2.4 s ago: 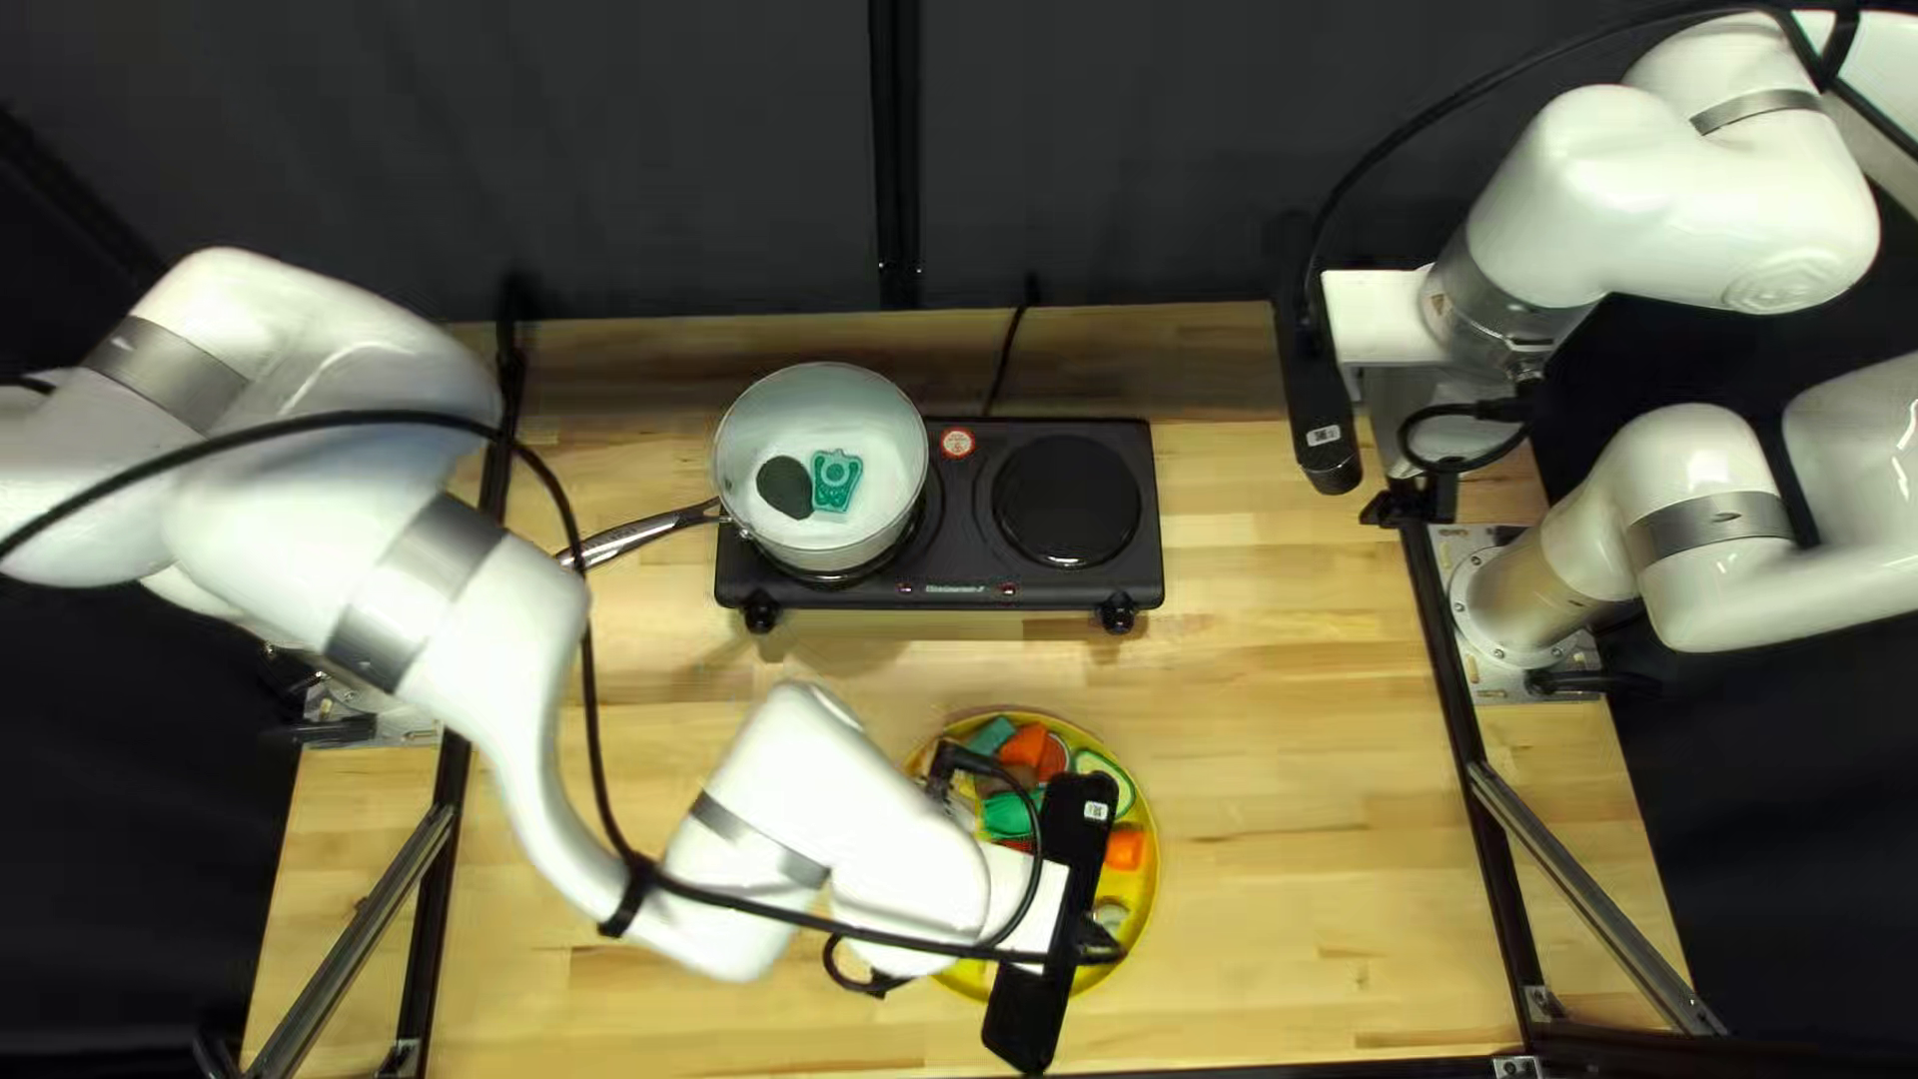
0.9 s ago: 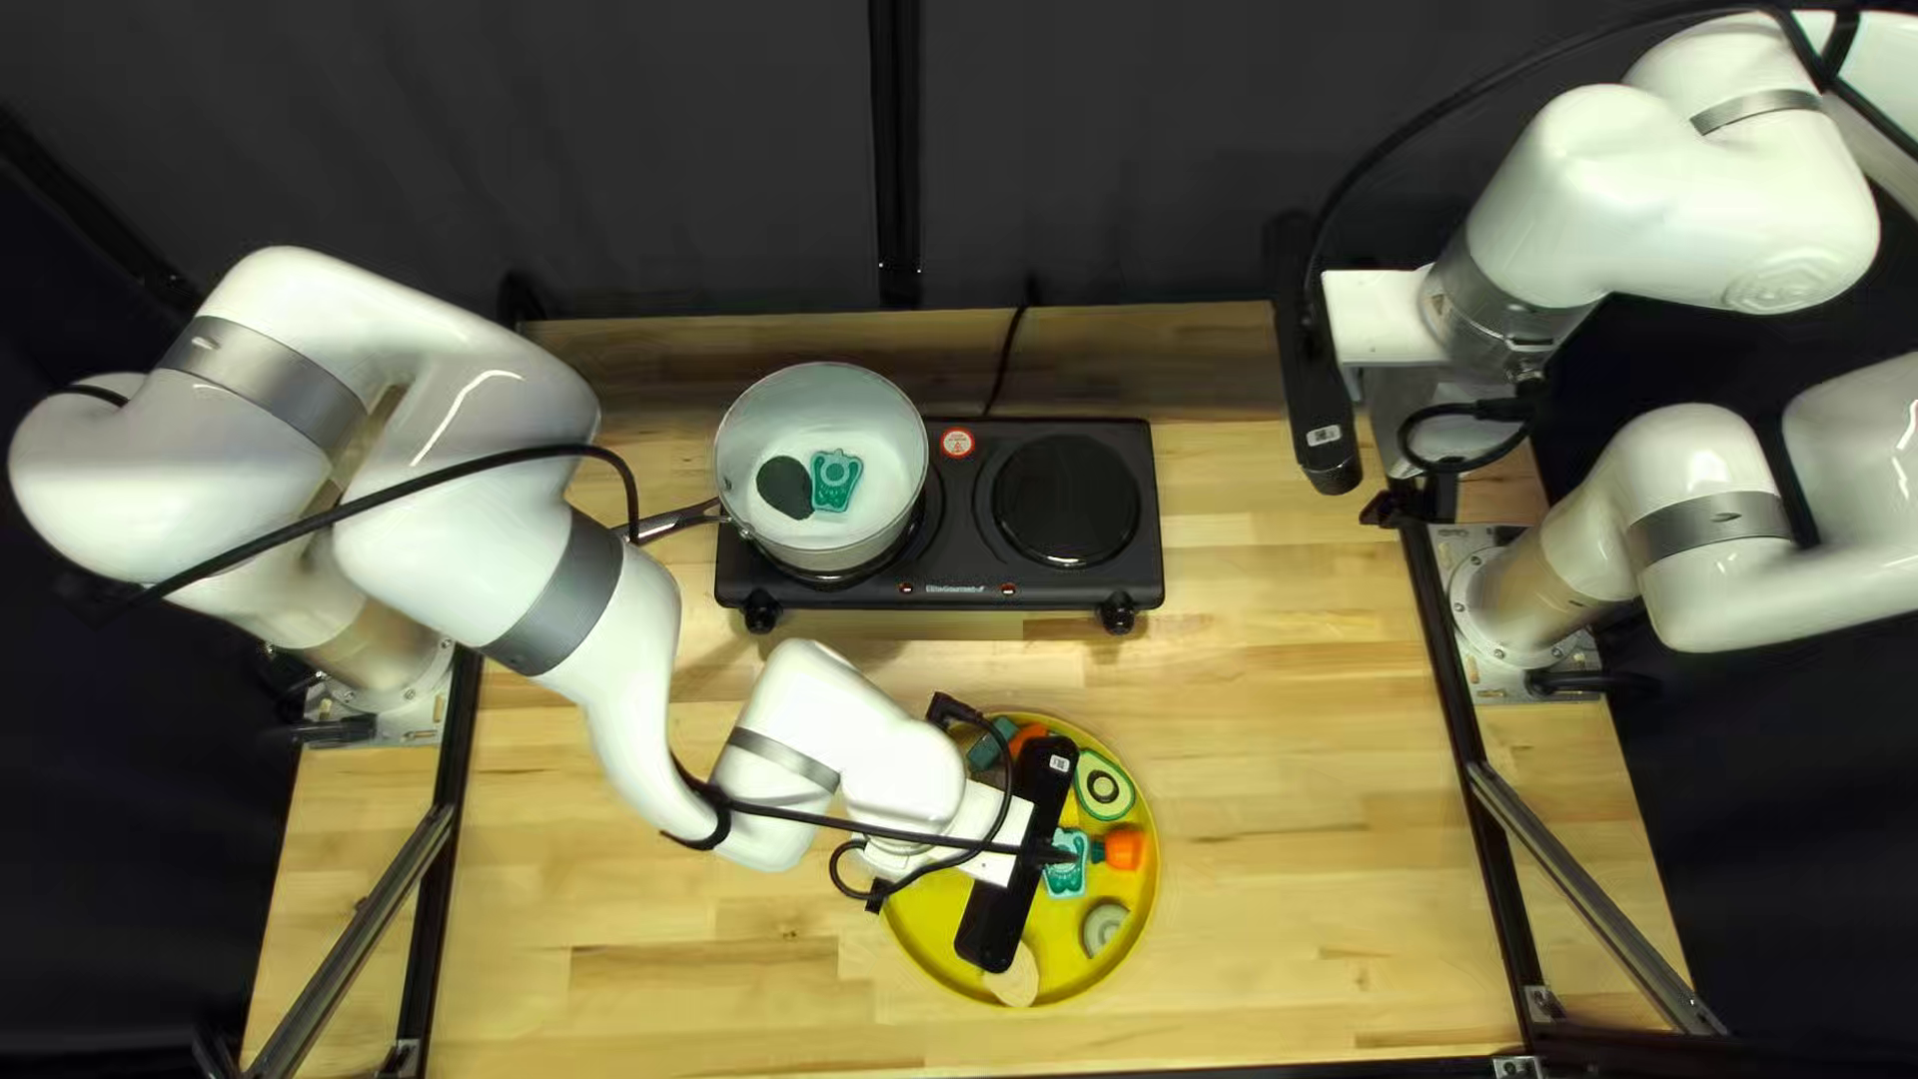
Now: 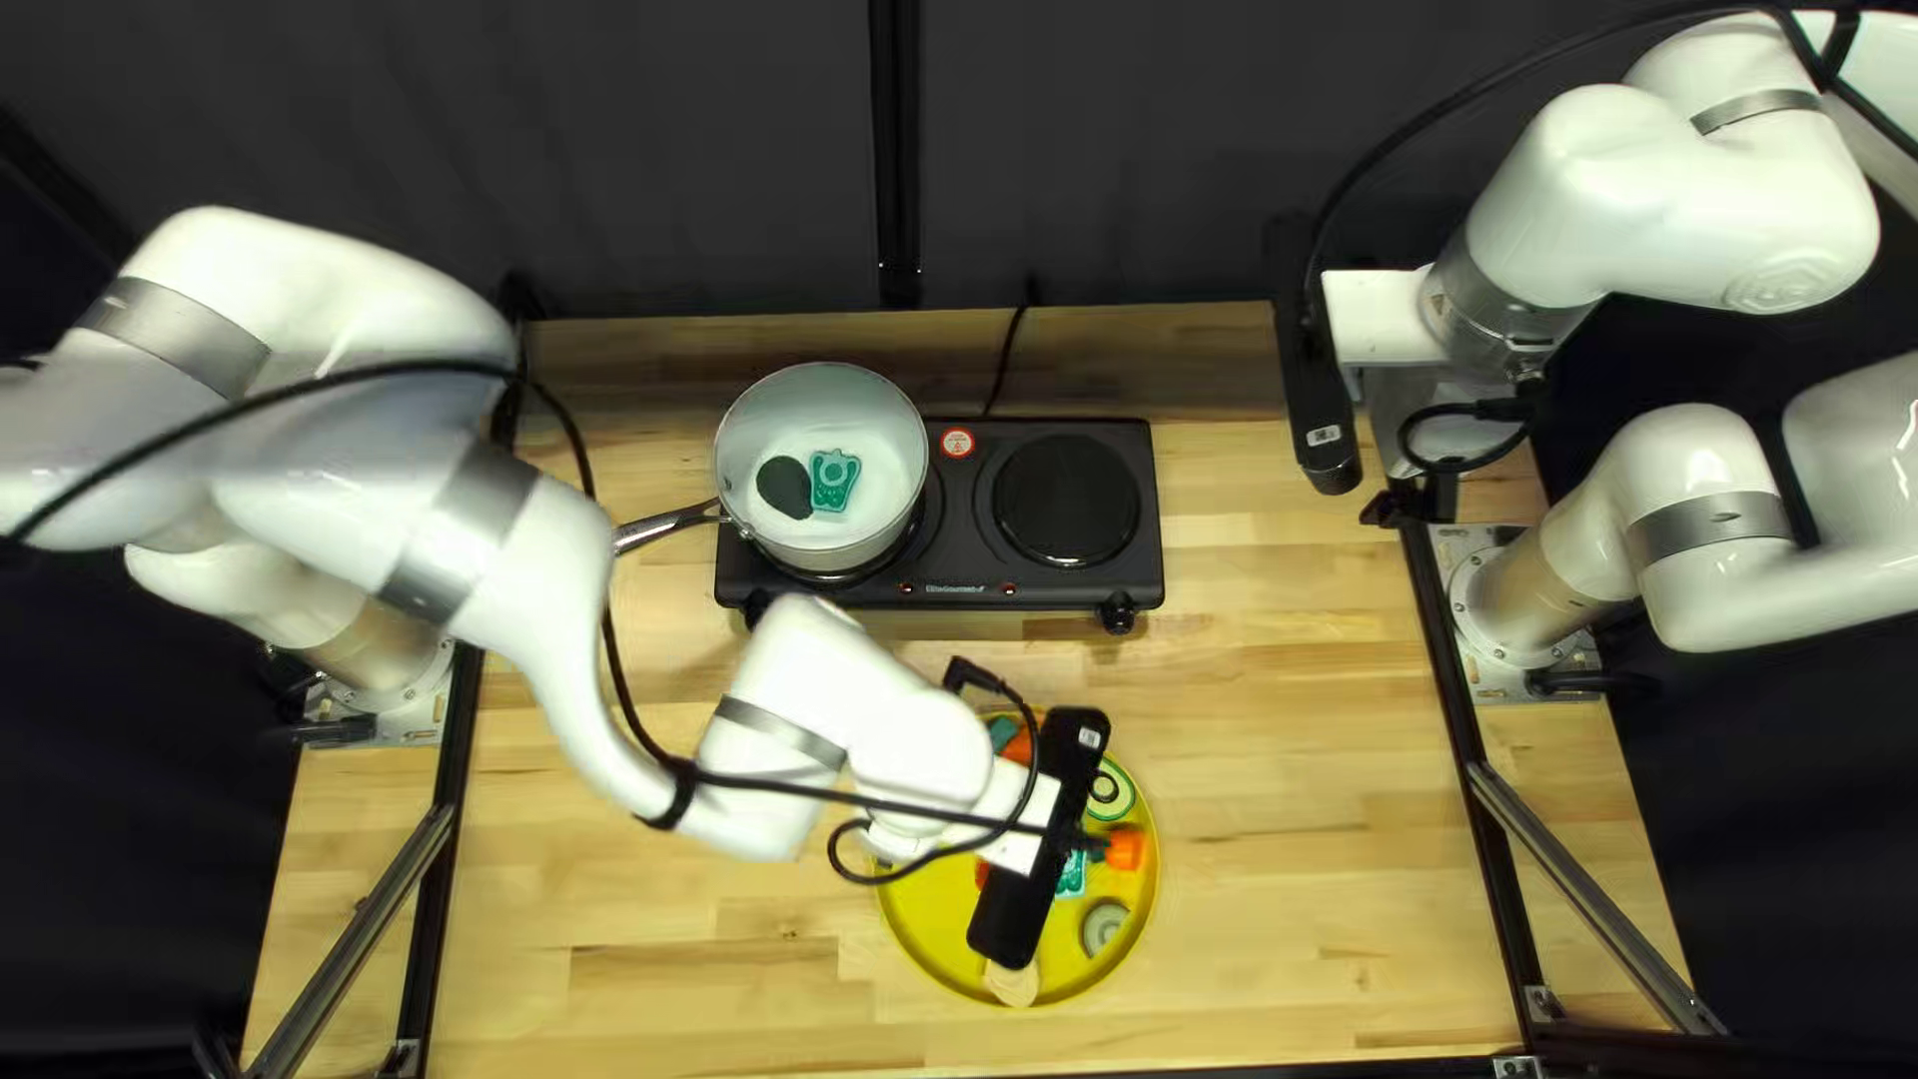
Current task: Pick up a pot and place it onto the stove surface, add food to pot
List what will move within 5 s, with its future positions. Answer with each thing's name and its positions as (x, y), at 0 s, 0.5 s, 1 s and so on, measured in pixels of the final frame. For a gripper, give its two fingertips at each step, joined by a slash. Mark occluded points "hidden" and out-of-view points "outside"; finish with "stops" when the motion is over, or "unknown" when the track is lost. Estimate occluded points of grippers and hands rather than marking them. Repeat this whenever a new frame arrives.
small yellow toy food piece: hidden hidden (803, 743) hidden hidden hidden hidden (782, 471) (786, 481) (795, 513) (792, 521)
left gripper: (941, 779)/(926, 818) (892, 690)/(877, 729) (882, 692)/(853, 770) (832, 758)/(802, 839) (818, 719)/(791, 788) (803, 692)/(781, 748) (788, 664)/(771, 708) (787, 538)/(772, 577) (795, 461)/(780, 500) (806, 461)/(780, 527) (867, 683)/(832, 766)

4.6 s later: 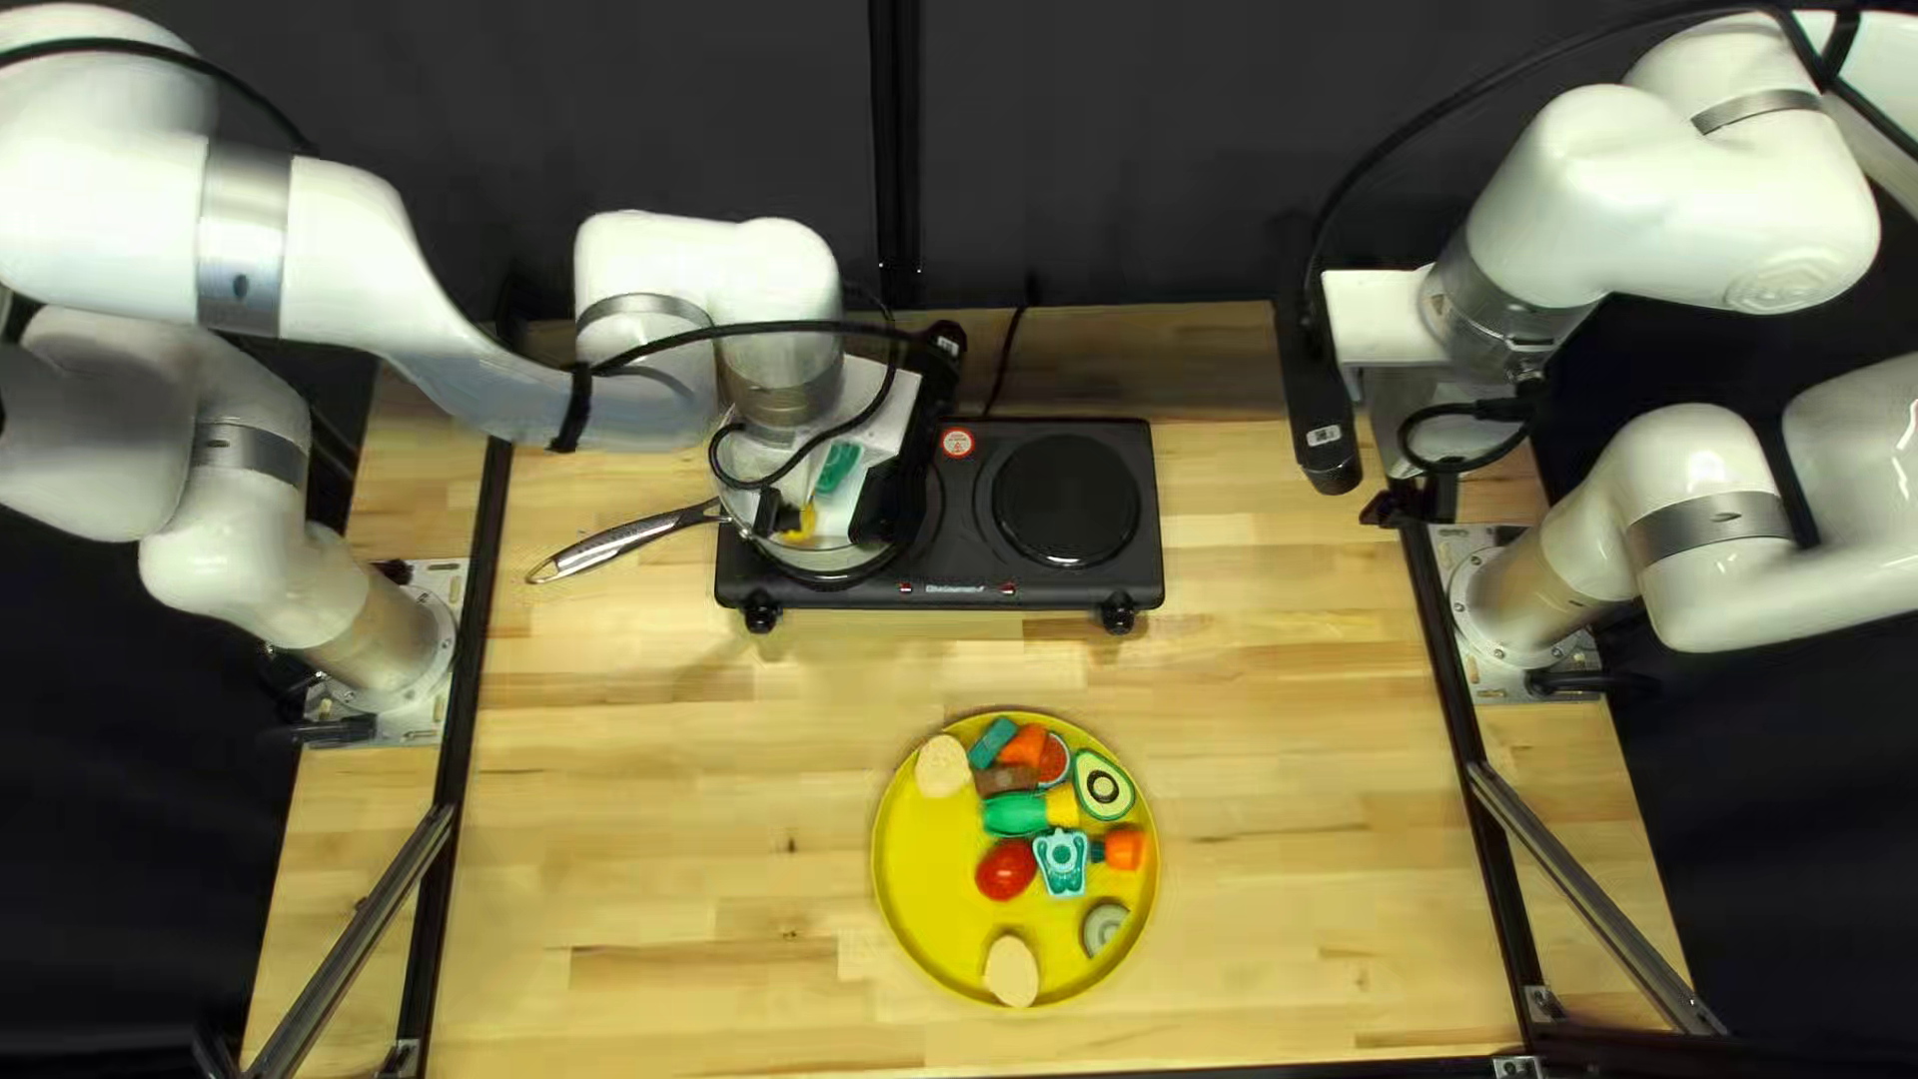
beige toy onion half: (941, 767) hidden hidden hidden hidden hidden hidden hidden hidden hidden (817, 460)
left gripper: (809, 459)/(779, 533) (880, 729)/(844, 813) (917, 739)/(877, 820) (954, 750)/(911, 827) (971, 754)/(929, 823) (964, 750)/(927, 809) (956, 747)/(926, 795) (956, 744)/(926, 792) (920, 656)/(891, 704) (869, 536)/(844, 582) (829, 438)/(806, 483)

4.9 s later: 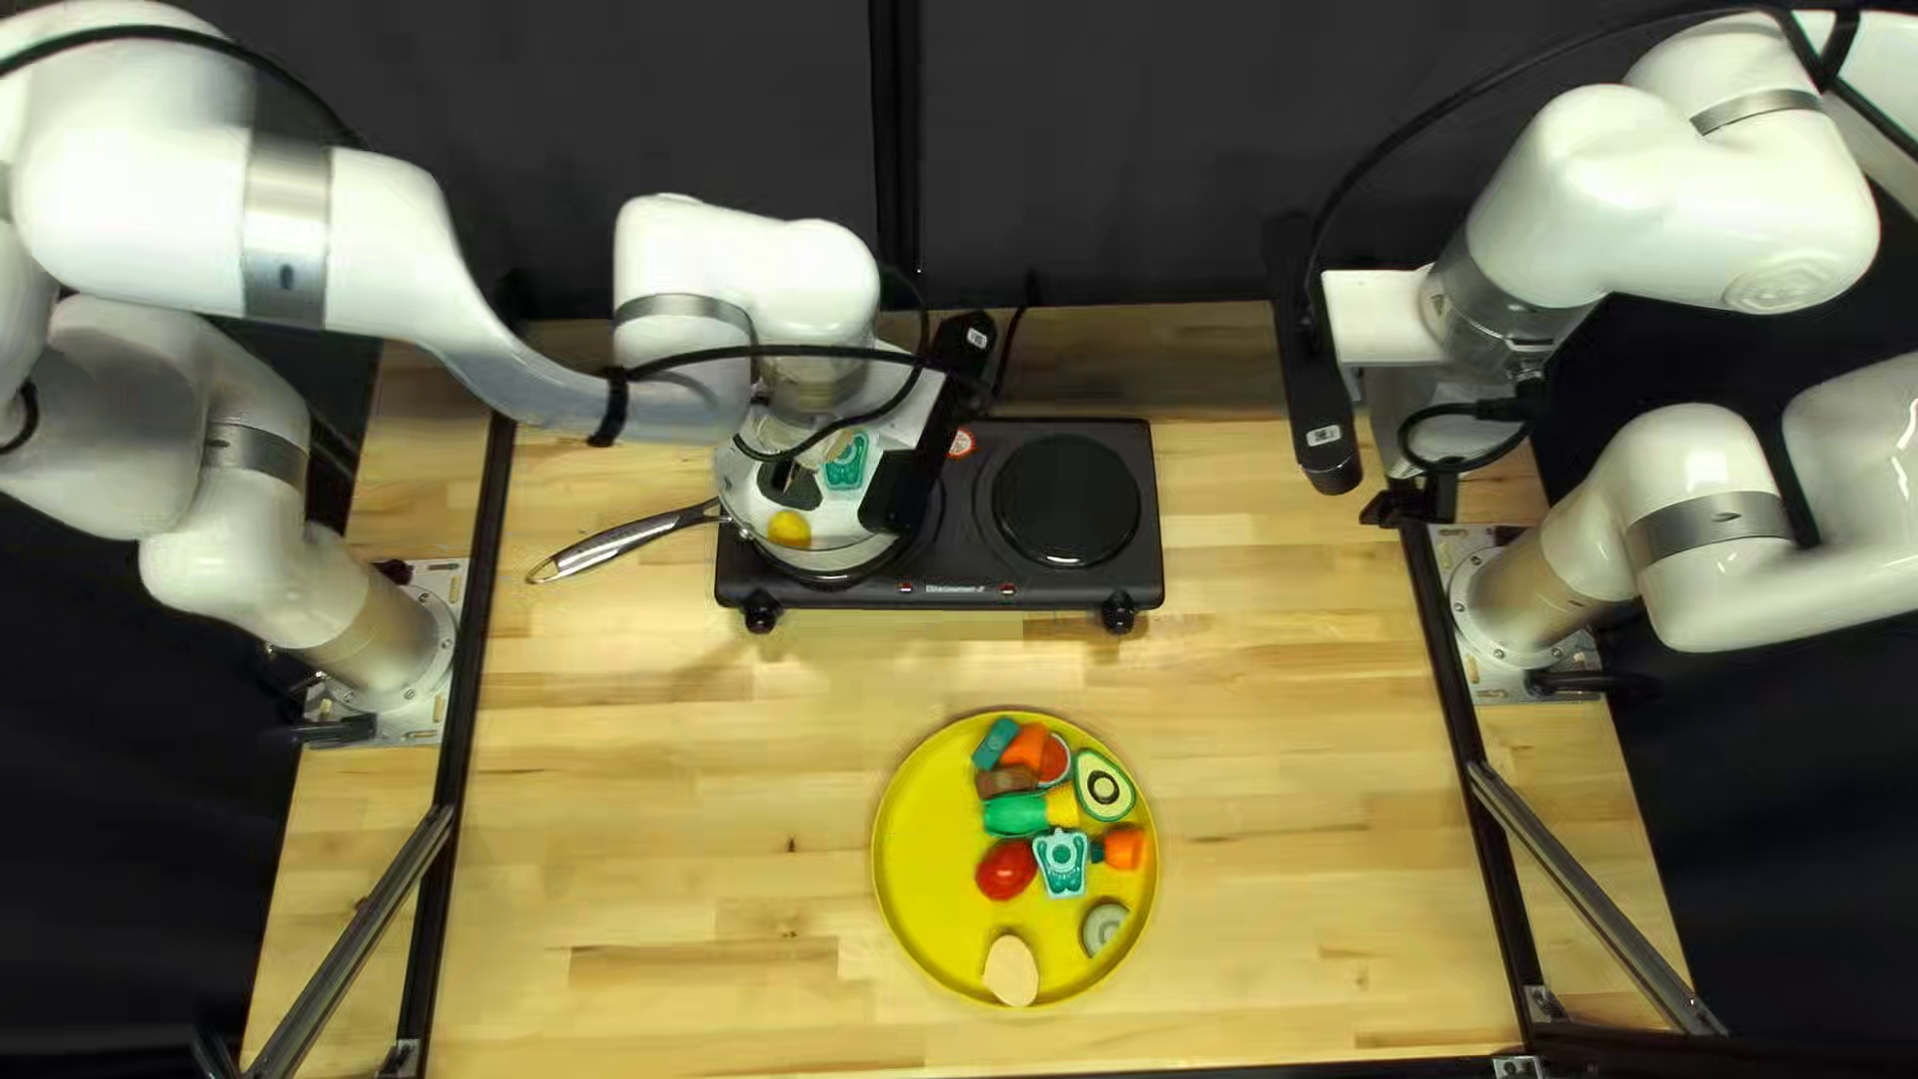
left gripper: (827, 435)/(803, 480) (839, 458)/(818, 503) (839, 444)/(806, 525) (856, 617)/(830, 704) (689, 680)/(686, 773) (557, 497)/(566, 587) (549, 491)/(557, 581) (541, 485)/(548, 575) (533, 480)/(539, 569) (462, 439)/(469, 530) (402, 405)/(411, 498)
right gripper: (1418, 411)/(1435, 504) (1418, 411)/(1435, 504) (1418, 411)/(1435, 504) (1418, 411)/(1435, 504) (1418, 411)/(1435, 504) (1414, 415)/(1432, 508) (1323, 532)/(1345, 624) (1233, 648)/(1258, 739) (1142, 764)/(1172, 854) (1080, 820)/(1113, 906) (1024, 871)/(1060, 955)

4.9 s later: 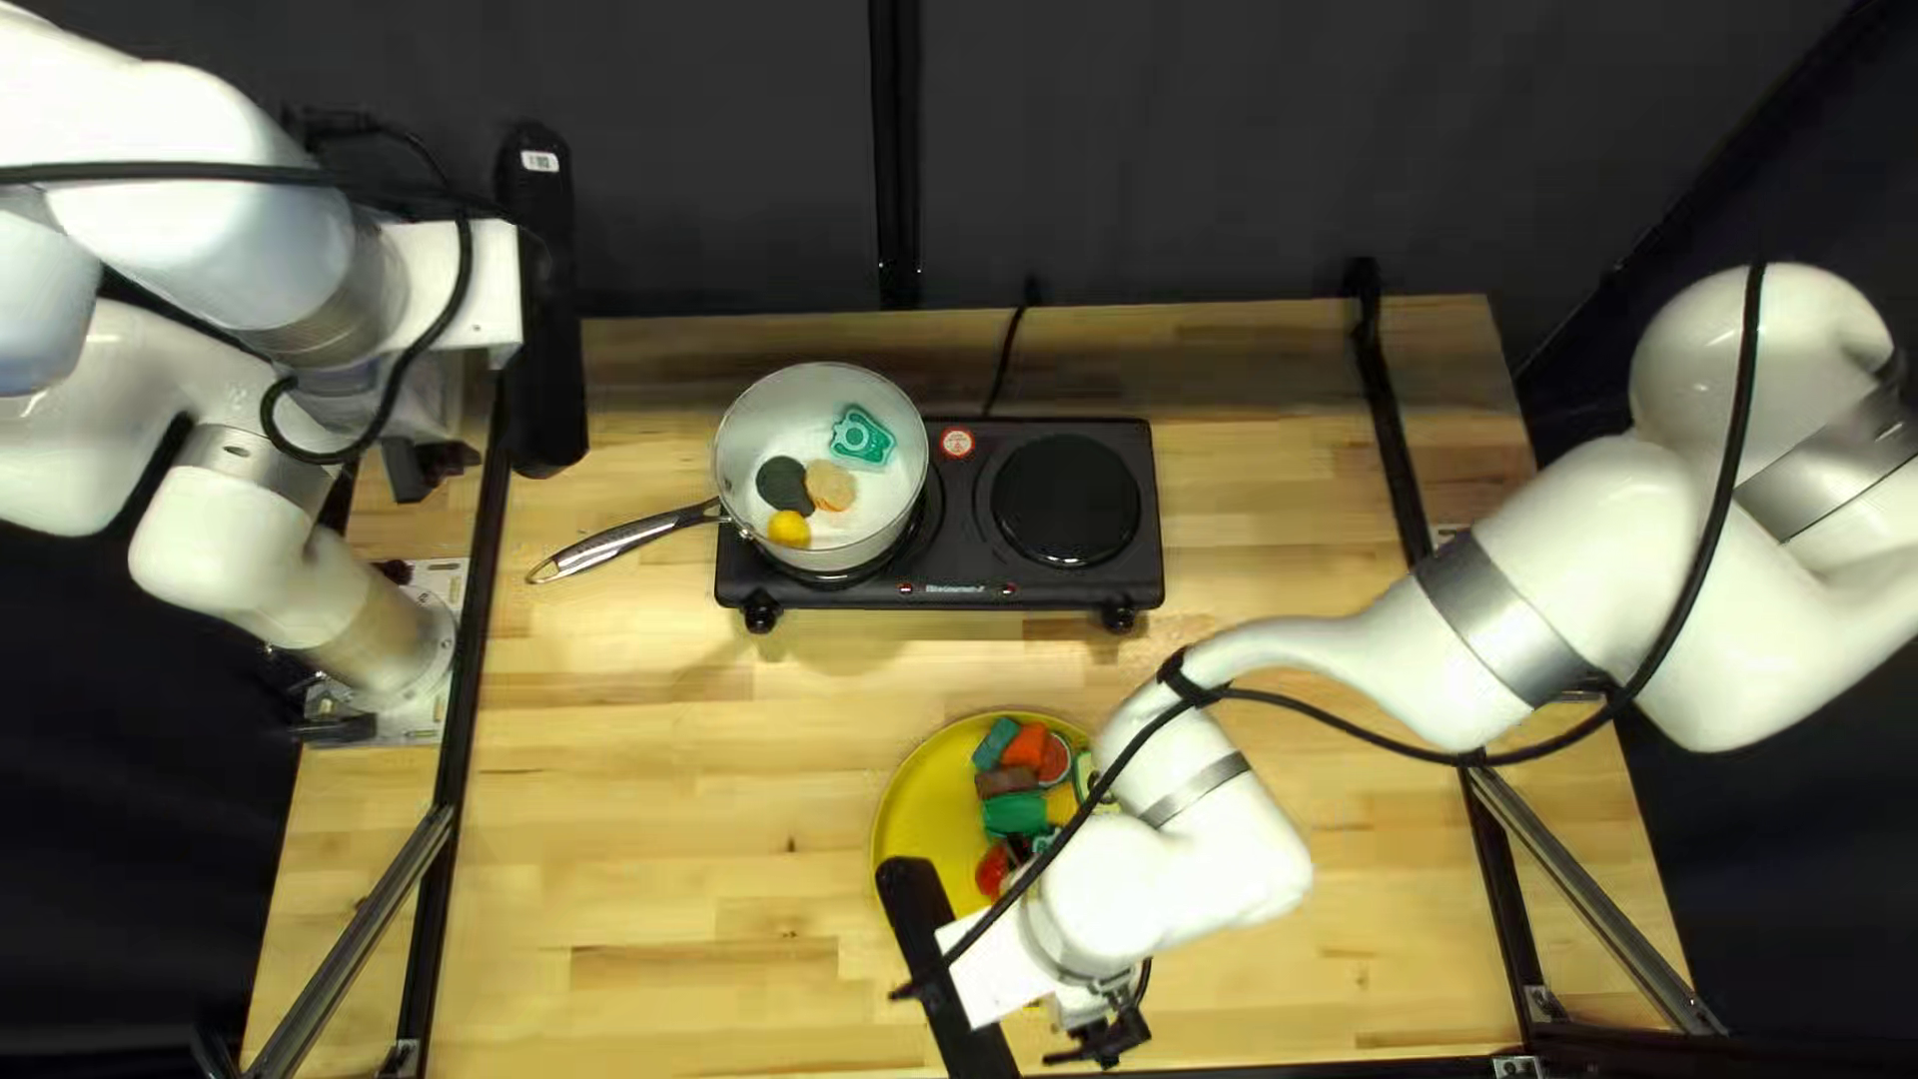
right gripper: (1028, 866)/(1064, 950) (1004, 896)/(1043, 977) (1001, 901)/(1041, 980) (998, 906)/(1039, 982) (1007, 923)/(1031, 968) (1003, 911)/(1031, 962) (986, 869)/(1031, 947) (986, 894)/(1034, 972) (986, 905)/(1034, 982) (987, 916)/(1032, 985) (993, 936)/(1025, 983)

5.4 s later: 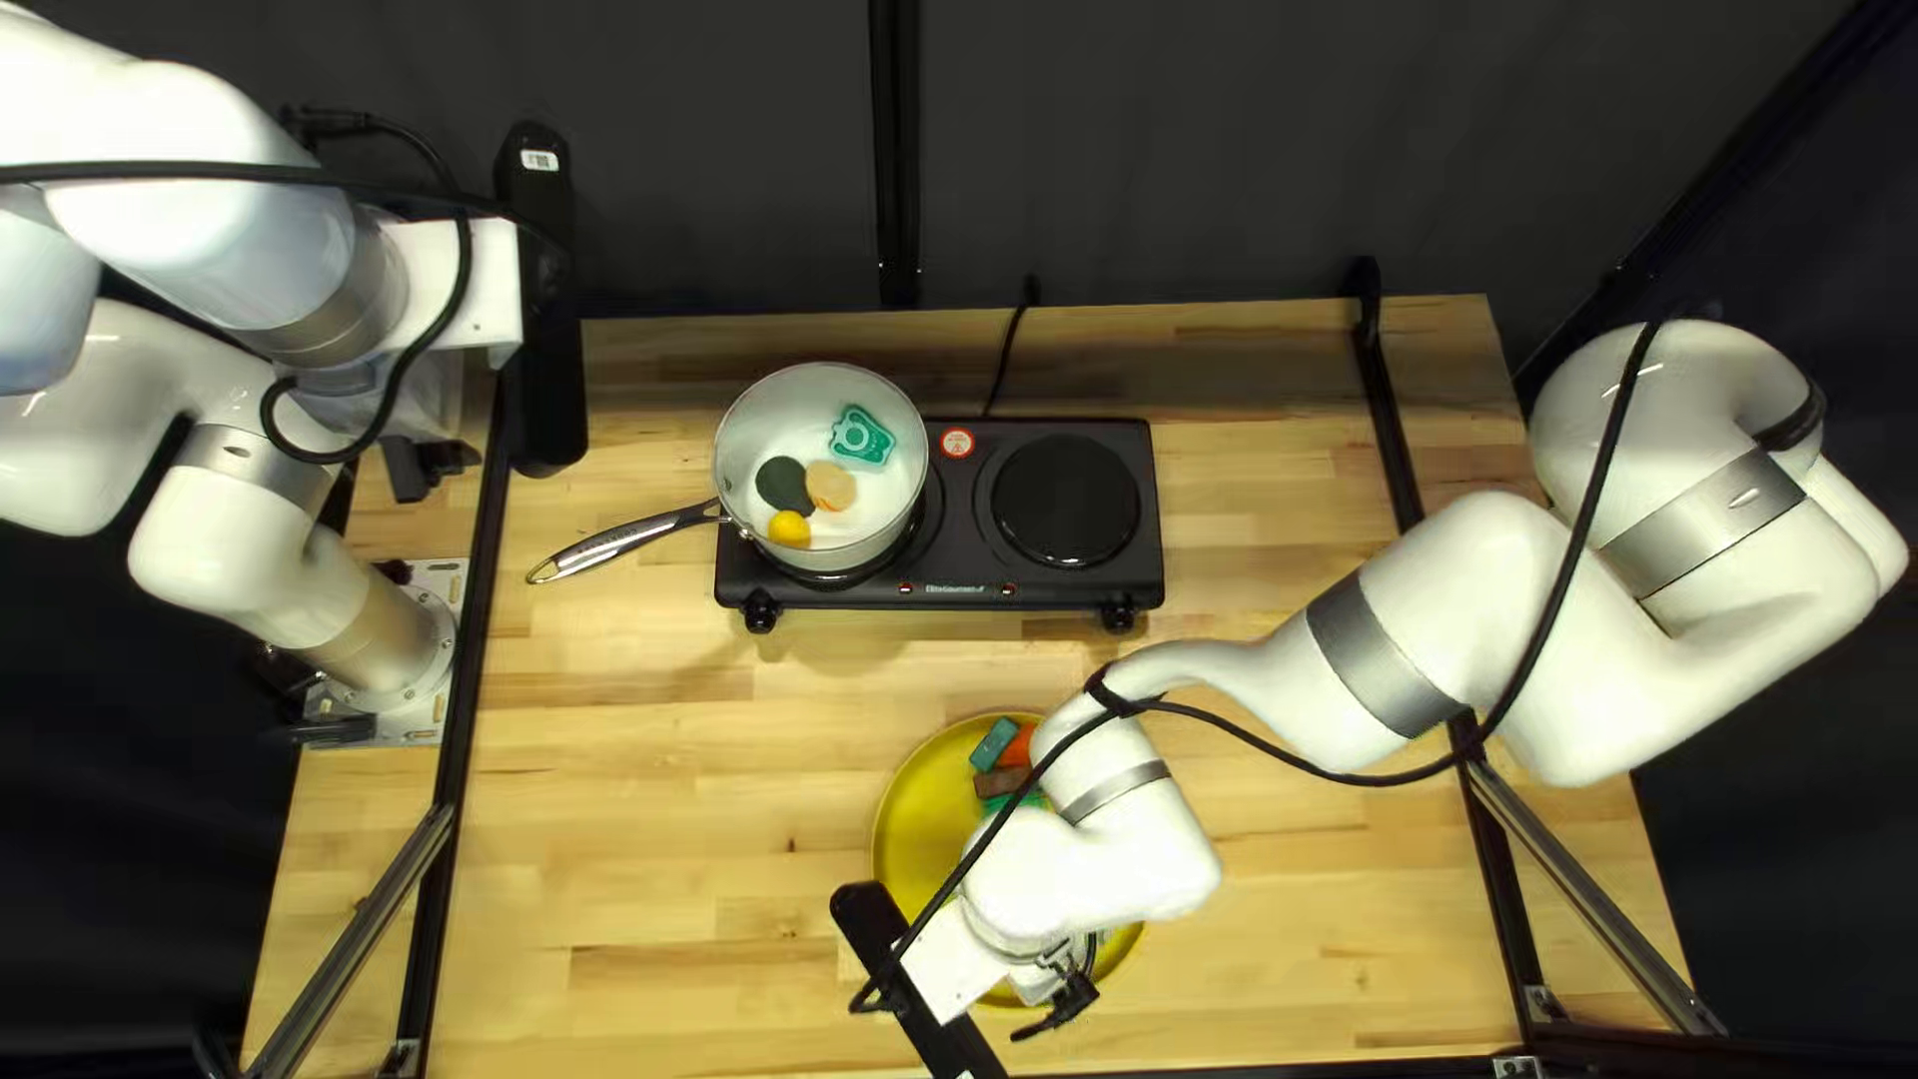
beige toy onion half with orange stripes: hidden (968, 767) (923, 627) (879, 513) (860, 489) (863, 491) (869, 498) (872, 501) hidden (872, 501) (872, 501)
right gripper: (995, 938)/(1025, 983) (970, 814)/(999, 858) (908, 606)/(938, 650) (864, 492)/(894, 533) (845, 468)/(875, 506) (848, 470)/(878, 509) (836, 447)/(887, 513) (863, 466)/(910, 540) (955, 608)/(995, 690) (1018, 787)/(1056, 869) (991, 830)/(1034, 906)

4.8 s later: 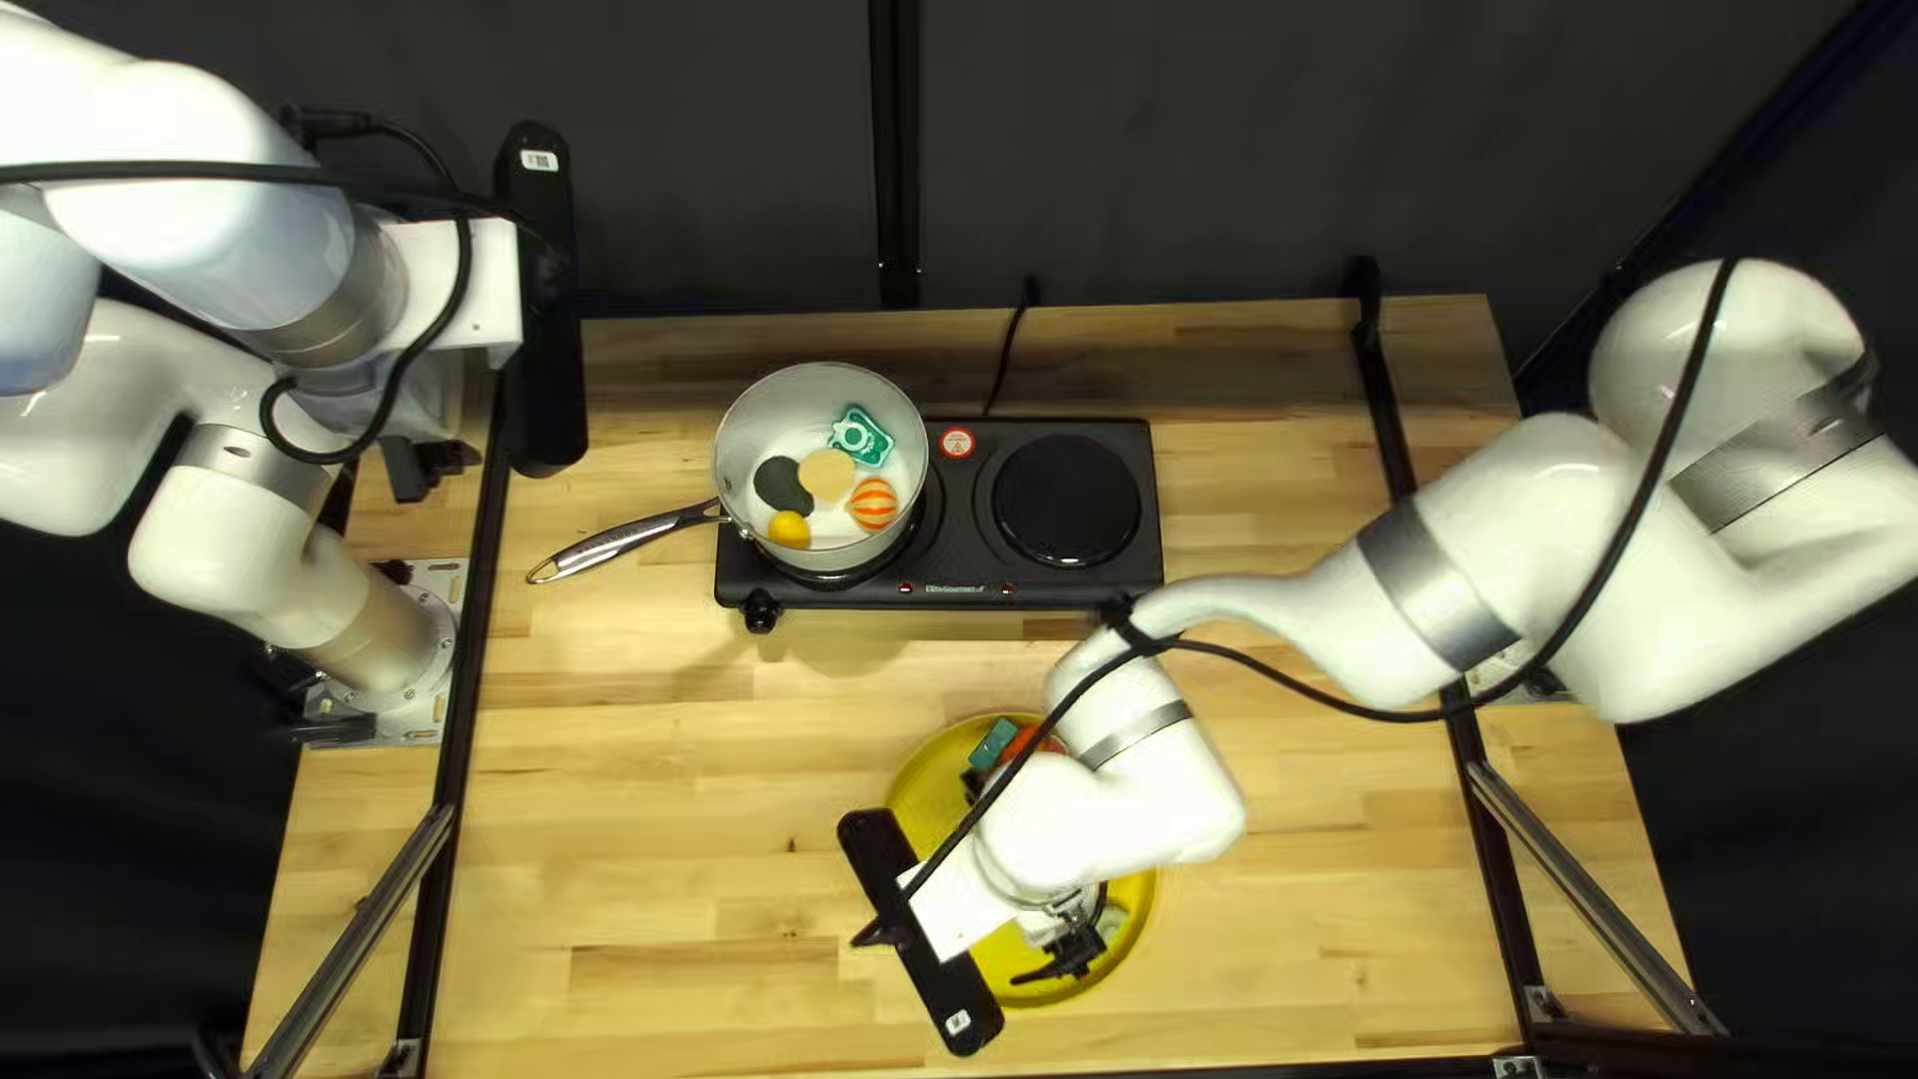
right gripper: (995, 827)/(1037, 905) (986, 834)/(1031, 908) (990, 842)/(1024, 897) (992, 845)/(1022, 893) (985, 808)/(1015, 856) (975, 750)/(1005, 798) (970, 804)/(1000, 852) (958, 863)/(988, 911) (942, 888)/(974, 939) (932, 889)/(968, 948) (923, 890)/(962, 956)

